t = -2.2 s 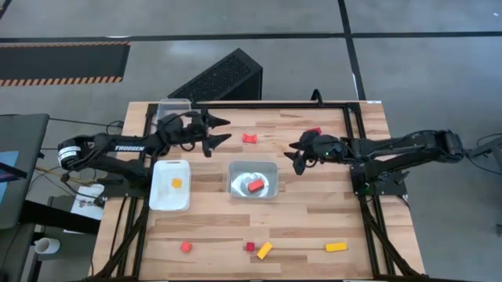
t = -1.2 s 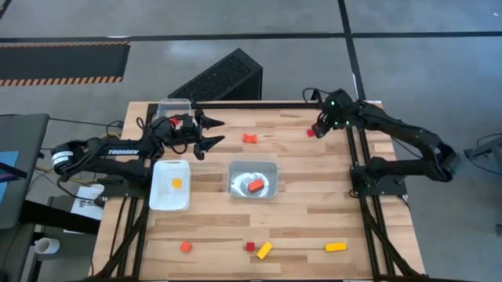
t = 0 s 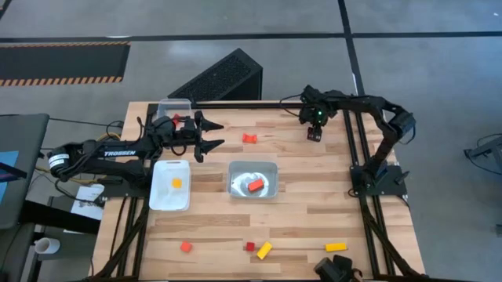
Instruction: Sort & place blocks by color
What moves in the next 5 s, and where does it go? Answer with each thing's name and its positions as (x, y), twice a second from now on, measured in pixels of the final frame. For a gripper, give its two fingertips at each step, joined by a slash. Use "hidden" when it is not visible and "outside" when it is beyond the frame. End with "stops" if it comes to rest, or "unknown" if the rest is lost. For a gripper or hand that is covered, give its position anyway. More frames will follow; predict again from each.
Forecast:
red rectangular block: (314, 132) (314, 132) (317, 133) (319, 134) hidden (269, 155) (257, 157) (242, 164) (242, 164) (234, 154) (201, 127)
robot's left gripper: (224, 127)/(225, 140) (224, 127)/(225, 140) (225, 129)/(225, 142) (225, 129)/(225, 142) (226, 135)/(225, 148) (231, 148)/(228, 162) (240, 154)/(240, 169) (248, 159)/(247, 174) (248, 165)/(247, 172) (240, 154)/(240, 159) (195, 124)/(198, 127)
robot's right gripper: (313, 136)/(316, 127) (315, 133)/(317, 123) (318, 140)/(319, 130) (316, 141)/(317, 137) (288, 145)/(289, 142) (268, 159)/(268, 153) (254, 158)/(255, 152) (240, 168)/(241, 162) (240, 169)/(241, 162) (242, 174)/(244, 159) (268, 193)/(271, 177)

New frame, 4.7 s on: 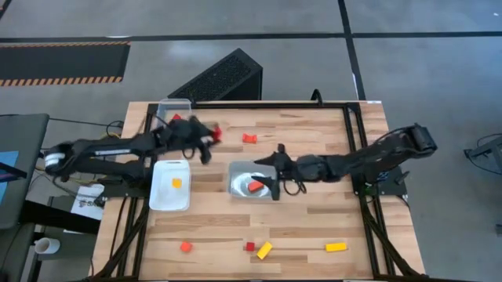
red rectangular block: (217, 133) (188, 121) hidden (179, 130) hidden hidden (179, 130) stops
robot's left gripper: (218, 135)/(220, 139) (187, 125)/(190, 127) (176, 127)/(180, 130) (176, 118)/(188, 126) (205, 118)/(211, 128) (217, 131)/(220, 142) (222, 134)/(224, 146) (226, 137)/(229, 148) (226, 136)/(229, 148) (226, 136)/(229, 148) (228, 140)/(230, 152)
robot's right gripper: (251, 179)/(254, 164) (279, 195)/(284, 179) (288, 201)/(292, 183) (286, 192)/(292, 176) (286, 193)/(292, 176) (278, 178)/(284, 163) (277, 206)/(277, 187) (276, 187)/(277, 171) (273, 174)/(277, 161) (269, 173)/(274, 160) (268, 173)/(273, 160)

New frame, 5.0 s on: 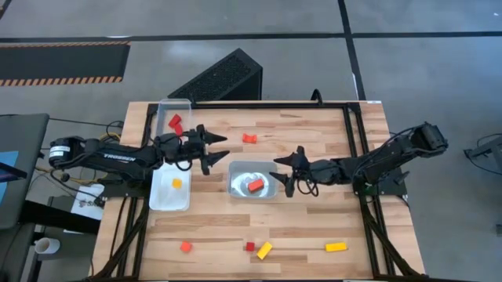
orange cube: (186, 247) (186, 247) (186, 247) (186, 247) hidden hidden hidden hidden hidden (253, 181) (252, 178)
robot's left gripper: (228, 139)/(230, 151) (231, 143)/(233, 155) (226, 170)/(226, 183) (196, 212)/(194, 223) (191, 245)/(188, 257) (190, 239)/(184, 256) (189, 239)/(184, 255) (193, 235)/(191, 240) (239, 194)/(238, 200) (256, 184)/(255, 190) (256, 173)/(255, 184)
robot's right gripper: (269, 173)/(274, 160) (268, 175)/(272, 162) (270, 179)/(274, 165) (271, 182)/(274, 168) (275, 196)/(276, 181) stops

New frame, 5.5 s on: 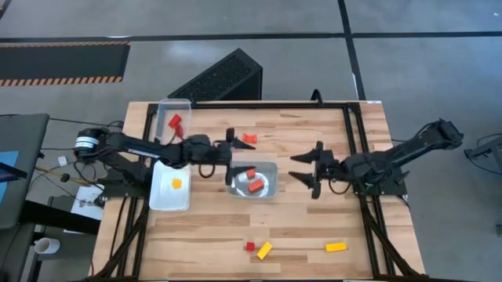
robot's left gripper: (256, 150)/(256, 167) (251, 142)/(250, 160) (252, 146)/(251, 163) (252, 147)/(252, 164) (251, 147)/(252, 164) (251, 147)/(252, 164) (250, 144)/(252, 161) (250, 146)/(252, 161) (247, 130)/(250, 147) (247, 132)/(250, 147) (240, 132)/(243, 148)
robot's right gripper: (288, 174)/(290, 159) (294, 172)/(298, 158) (288, 180)/(293, 166) (285, 179)/(290, 165) (285, 179)/(290, 166) (284, 177)/(289, 165) (284, 180)/(288, 168) (292, 189)/(295, 175) (299, 201)/(302, 188) (300, 198)/(303, 185) (311, 201)/(315, 189)

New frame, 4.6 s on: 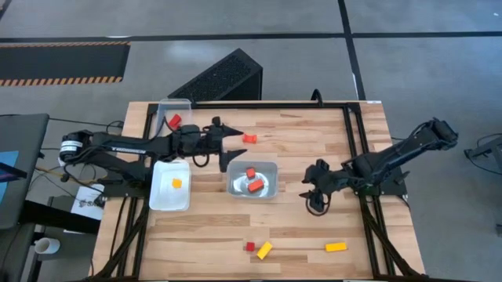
long yellow block: (336, 247) (336, 247) (336, 247) (336, 247) (336, 247) (336, 247) (336, 247) (336, 247) (335, 245) (321, 226) (307, 207)
robot's left gripper: (243, 133)/(247, 148) (240, 131)/(243, 148) (240, 132)/(243, 149) (240, 132)/(243, 148) (240, 132)/(243, 149) (240, 133)/(243, 150) (240, 134)/(243, 150) (240, 135)/(243, 151) (240, 135)/(243, 151) (241, 143)/(243, 159) (241, 143)/(243, 159)
robot's right gripper: (299, 196)/(302, 183) (323, 208)/(328, 196) (331, 232)/(336, 220) (338, 236)/(343, 222) (336, 240)/(340, 224) (339, 239)/(343, 224) (338, 250)/(340, 234) (338, 254)/(340, 239) (340, 249)/(342, 237) (338, 236)/(338, 231) (313, 218)/(314, 212)

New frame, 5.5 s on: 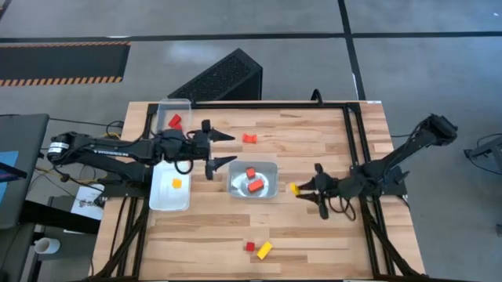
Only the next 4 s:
long yellow block: (294, 189) (282, 160) (275, 164) (276, 165) (271, 165) (262, 165) (256, 161) (223, 158) (185, 171)
robot's left gripper: (235, 139)/(237, 156) (251, 151)/(251, 166) (268, 153)/(268, 172) (268, 152)/(268, 171) (269, 151)/(268, 170) (268, 151)/(268, 170) (268, 161)/(268, 165) (229, 157)/(230, 160) (180, 177)/(182, 179)
robot's right gripper: (296, 196)/(296, 191) (282, 167)/(283, 162) (274, 172)/(275, 167) (273, 172)/(274, 167) (272, 172)/(272, 167) (257, 175)/(258, 170) (258, 173)/(259, 166) (262, 179)/(264, 162) (268, 171)/(270, 155)

